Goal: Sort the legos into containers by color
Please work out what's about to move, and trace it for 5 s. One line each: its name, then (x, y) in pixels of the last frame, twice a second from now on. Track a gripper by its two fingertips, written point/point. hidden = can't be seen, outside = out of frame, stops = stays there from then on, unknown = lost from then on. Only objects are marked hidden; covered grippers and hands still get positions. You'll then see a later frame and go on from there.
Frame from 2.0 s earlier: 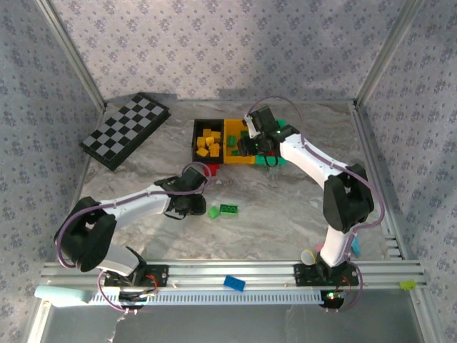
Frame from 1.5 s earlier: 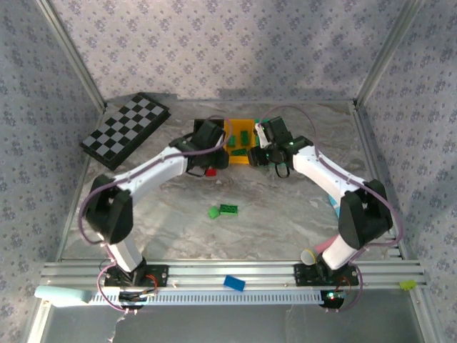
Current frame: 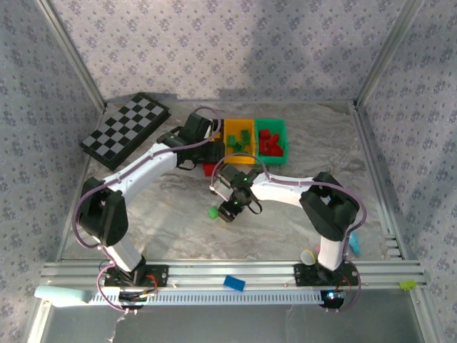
robot's left gripper: (201, 150)/(220, 151) (195, 160)/(214, 160) (197, 187)/(216, 189) (204, 202)/(221, 207) (202, 208)/(220, 212) (200, 206)/(219, 210) (204, 214)/(220, 217) (209, 212)/(222, 215) (211, 212)/(220, 214) (212, 193)/(221, 195) (228, 138)/(237, 139)
robot's right gripper: (225, 216)/(234, 205) (232, 199)/(238, 194) (232, 144)/(240, 142) (234, 133)/(242, 130) (232, 133)/(245, 130) (236, 136)/(248, 133) (239, 155)/(252, 151) (242, 158)/(255, 153) (243, 158)/(256, 153) (245, 162)/(258, 157) (258, 165)/(272, 162)

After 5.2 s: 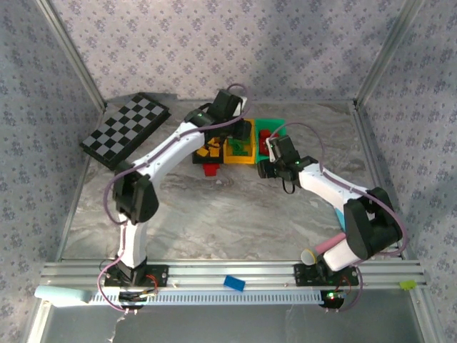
robot's left gripper: (237, 129)/(246, 130) (242, 124)/(250, 126) (235, 125)/(251, 128) (208, 145)/(224, 146) (178, 160)/(195, 156) (175, 165)/(191, 161) (174, 166)/(191, 162) stops
robot's right gripper: (262, 168)/(276, 165) (265, 169)/(279, 166) (263, 170)/(277, 168) (222, 184)/(237, 178) (202, 172)/(218, 166) (204, 171)/(218, 166) (205, 166)/(219, 161) (203, 173)/(217, 167) (205, 172)/(214, 168) (207, 173)/(215, 169) (217, 172)/(226, 169)

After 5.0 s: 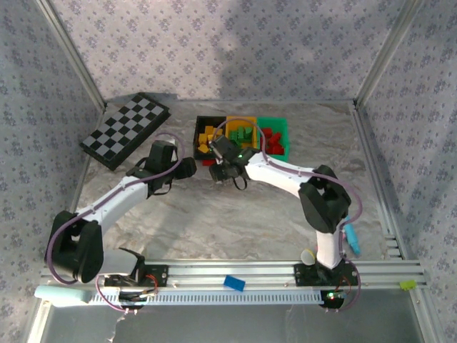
robot's left gripper: (175, 169)/(192, 165) (182, 174)/(198, 171) (193, 171)/(208, 168) (197, 167)/(211, 165) (200, 167)/(217, 167) (202, 162)/(219, 163) (205, 160)/(221, 160) (208, 169)/(223, 172) (210, 173)/(215, 174) (209, 177)/(214, 178) (209, 171)/(214, 172)
robot's right gripper: (216, 172)/(225, 169) (249, 149)/(259, 148) (269, 138)/(279, 138) (263, 135)/(278, 135) (251, 147)/(266, 146) (241, 168)/(254, 166) (242, 158)/(255, 157) (238, 161)/(251, 160) (242, 162)/(255, 160) (245, 164)/(258, 162) (243, 168)/(256, 166)

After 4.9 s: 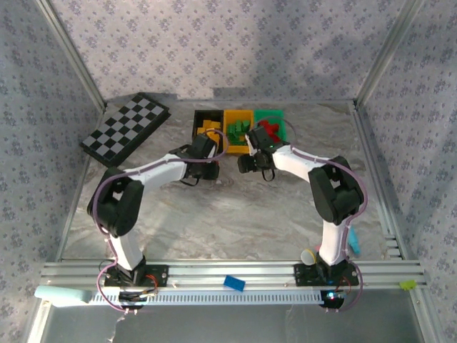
long red brick: hidden (212, 156) (229, 141) (247, 126) (261, 117) (270, 118) (276, 119) hidden (276, 131) stops
robot's left gripper: (209, 172)/(214, 173) (209, 167)/(215, 168) (215, 159)/(221, 160) (236, 133)/(242, 134) (261, 118)/(266, 118) (272, 116)/(277, 116) (267, 122)/(282, 122) (256, 128)/(274, 130) (189, 142)/(211, 142) (130, 164)/(154, 154) (107, 189)/(131, 176)
robot's right gripper: (243, 166)/(256, 164) (245, 169)/(258, 167) (257, 172)/(270, 170) (270, 175)/(284, 173) (282, 174)/(297, 174) (282, 174)/(297, 175) (282, 173)/(297, 173) (287, 172)/(304, 173) (308, 160)/(327, 164) (315, 158)/(334, 164) (315, 157)/(340, 164)

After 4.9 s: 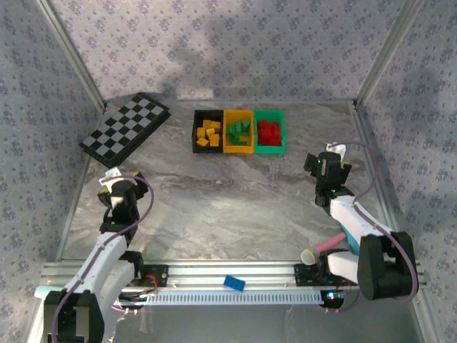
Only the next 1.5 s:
robot's left gripper: (109, 188)/(134, 175) (116, 176)/(141, 168) (130, 165)/(154, 162) (130, 165)/(154, 162)
robot's right gripper: (315, 156)/(340, 163) (313, 161)/(337, 165) (306, 164)/(331, 165) (304, 163)/(328, 164)

